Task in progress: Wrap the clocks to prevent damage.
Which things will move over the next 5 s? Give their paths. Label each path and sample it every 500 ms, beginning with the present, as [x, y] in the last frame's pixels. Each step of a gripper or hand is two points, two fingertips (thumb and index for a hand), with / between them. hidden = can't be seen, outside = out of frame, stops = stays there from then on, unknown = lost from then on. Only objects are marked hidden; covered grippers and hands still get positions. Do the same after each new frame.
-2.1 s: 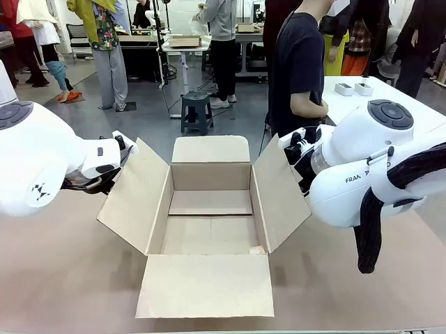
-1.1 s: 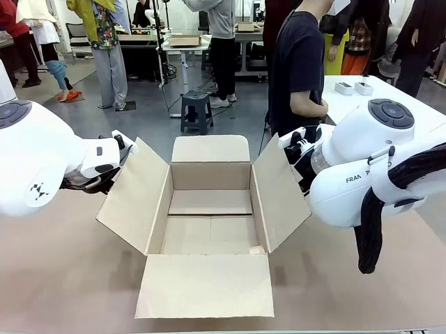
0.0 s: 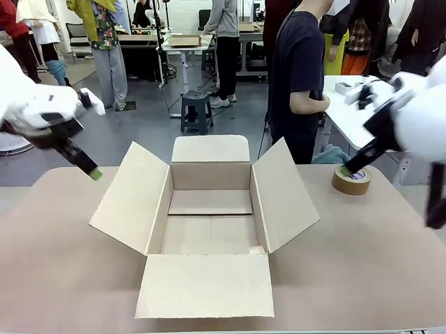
small white clock: [364, 88] [364, 88] [364, 88] [365, 87] [367, 87] [376, 96] [384, 105] [387, 108] stops
small white clock: [344, 88] [344, 88] [344, 88] [344, 88] [344, 88] hidden hidden hidden hidden [345, 88] [355, 95]
hand on the left: [324, 96]/[328, 99] [343, 84]/[350, 84] [358, 82]/[366, 82] [364, 83]/[371, 84] [370, 86]/[377, 87] [376, 94]/[386, 97] [383, 103]/[395, 107] [378, 102]/[390, 106] [365, 95]/[374, 97] [352, 88]/[359, 88] [359, 94]/[367, 93]
robot's left gripper: [96, 176]/[78, 159] [73, 150]/[54, 132] [77, 156]/[59, 138] [54, 116]/[45, 109] [48, 109]/[39, 103] [41, 87]/[42, 79] [33, 88]/[48, 72] outside/[18, 73] outside/[5, 75] stops
robot's right gripper: [368, 154]/[346, 171] [407, 134]/[384, 159] [401, 139]/[379, 161] [410, 107]/[392, 117] [416, 94]/[396, 103] [421, 83]/[414, 85] [430, 62]/[443, 68] [429, 90]/outside [437, 92]/outside stops

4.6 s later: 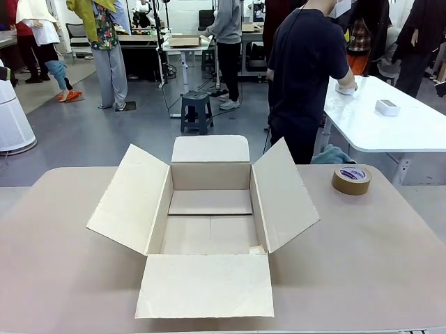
small white clock: [345, 88] [357, 97] [369, 106] [372, 109] [374, 109] [376, 109] [375, 108] [374, 108] [374, 108] [369, 108] [365, 107]
hand on the left: [349, 87]/[356, 86] [361, 95]/[369, 94] [374, 103]/[383, 102] [378, 105]/[387, 105] [377, 105]/[385, 104] [382, 104]/[393, 104] [372, 111]/[384, 111] [362, 118]/[374, 118] [353, 125]/[364, 125] [352, 117]/[362, 116] [359, 109]/[368, 108]
robot's left gripper: outside/[8, 75] outside/[7, 75] outside/[7, 75] outside/[9, 79] outside/[4, 84] outside outside outside [20, 75]/[21, 75] [67, 108]/[67, 108] [80, 120]/[80, 120]
robot's right gripper: [435, 92]/outside [435, 93]/outside [435, 93]/outside [433, 95]/[445, 98] [433, 97]/[443, 100] [438, 100]/[438, 100] [442, 101]/[443, 101] [441, 101]/[441, 101] [387, 86]/[387, 86] [327, 126]/[327, 126] [328, 140]/[328, 140]

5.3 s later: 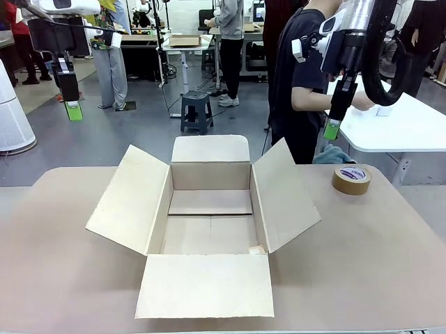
small white clock: [381, 108] [373, 105] [355, 88] [355, 91] [357, 96] [364, 107] hidden hidden hidden hidden hidden
bubble wrap sheet: [357, 112] [366, 114] [374, 117] [374, 118] [379, 118] [387, 117] [391, 118] [392, 118] hidden hidden hidden
hand on the left: [367, 104]/[375, 104] [394, 101]/[405, 102] [408, 114]/[418, 113] [407, 123]/[415, 123] [419, 117]/[429, 116] [436, 123]/[445, 120] [435, 126]/[445, 128] [438, 122]/[445, 125] outside outside outside
hand on the right: outside outside [358, 88]/[368, 88] [357, 93]/[366, 93] outside outside outside outside outside [358, 77]/[367, 77] [344, 88]/[352, 89]
robot's left gripper: [77, 119]/[77, 119] [100, 115]/[100, 115] [116, 127]/[116, 127] [121, 139]/[120, 139] [123, 143]/[122, 143] [118, 149]/[118, 148] [101, 176]/[101, 176] [106, 165]/[105, 165] [120, 168]/[119, 168] [132, 190]/[132, 190] [135, 204]/[135, 204]
robot's right gripper: [329, 139]/[329, 139] [307, 140]/[307, 140] [300, 161]/[299, 161] [295, 170]/[295, 170] [287, 168]/[287, 168] [293, 174]/[293, 175] [296, 195]/[296, 195] [295, 202]/[295, 202] [296, 205]/[296, 205] [298, 209]/[298, 209] [303, 219]/[303, 219]

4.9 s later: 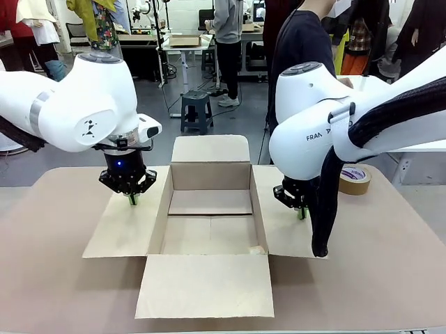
hand on the left: outside outside outside outside outside [384, 100]/[394, 98] [381, 90]/[390, 86] [369, 96]/[374, 94] [372, 99]/[379, 97] [375, 102]/[383, 101] [374, 103]/[384, 102]
hand on the right: [345, 87]/[353, 88] [342, 93]/[350, 94] [344, 87]/[353, 88] [351, 92]/[360, 93] [357, 97]/[367, 97] [361, 101]/[370, 100] [353, 97]/[362, 99] outside outside [346, 98]/[355, 99] [342, 96]/[352, 94]
robot's left gripper: [135, 202]/[134, 202] [136, 213]/[135, 213] stops

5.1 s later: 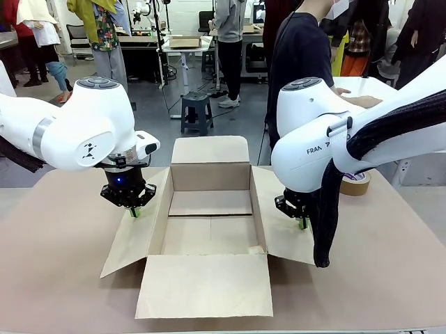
hand on the right: [341, 95]/[351, 92] [343, 96]/[352, 93] [357, 95]/[367, 90] [367, 96]/[379, 93] [357, 100]/[367, 98] outside [360, 99]/[371, 97] [356, 100]/[369, 97] stops

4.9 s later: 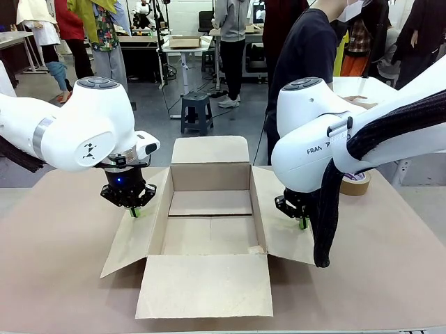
bubble wrap sheet: [362, 106] [362, 106] [348, 103] hidden [261, 107] [233, 112] [215, 174] [207, 205] [207, 211] stops
hand on the left: [370, 106]/[379, 104] [369, 106]/[378, 104] [342, 102]/[351, 102] [279, 107]/[283, 114] [245, 100]/[239, 114] [215, 103]/[209, 121] [199, 164]/[186, 178] [194, 185]/[175, 202] [184, 160]/[176, 180] [169, 162]/[167, 170] [173, 162]/[171, 170]
hand on the right: [353, 101]/[367, 97] [354, 99]/[367, 96] [341, 95]/[353, 90] outside [266, 95]/[280, 110] [253, 101]/[256, 123] [225, 152]/[234, 172] [214, 172]/[226, 187] [230, 149]/[236, 160] [254, 161]/[258, 169] [253, 162]/[259, 170]
robot's left gripper: [135, 214]/[135, 214] [135, 214]/[135, 214] [135, 214]/[135, 214] [135, 214]/[135, 214] [135, 214]/[135, 214] [135, 214]/[135, 214] [135, 214]/[135, 214] [135, 214]/[135, 214] [135, 214]/[135, 214] [135, 214]/[135, 214] [131, 186]/[130, 186]
robot's right gripper: [304, 226]/[304, 226] [304, 226]/[304, 226] [304, 226]/[304, 226] [304, 226]/[304, 226] [304, 226]/[304, 226] [304, 226]/[304, 226] [304, 226]/[304, 226] [304, 226]/[304, 226] [304, 226]/[304, 226] [304, 226]/[304, 226] [310, 200]/[310, 200]

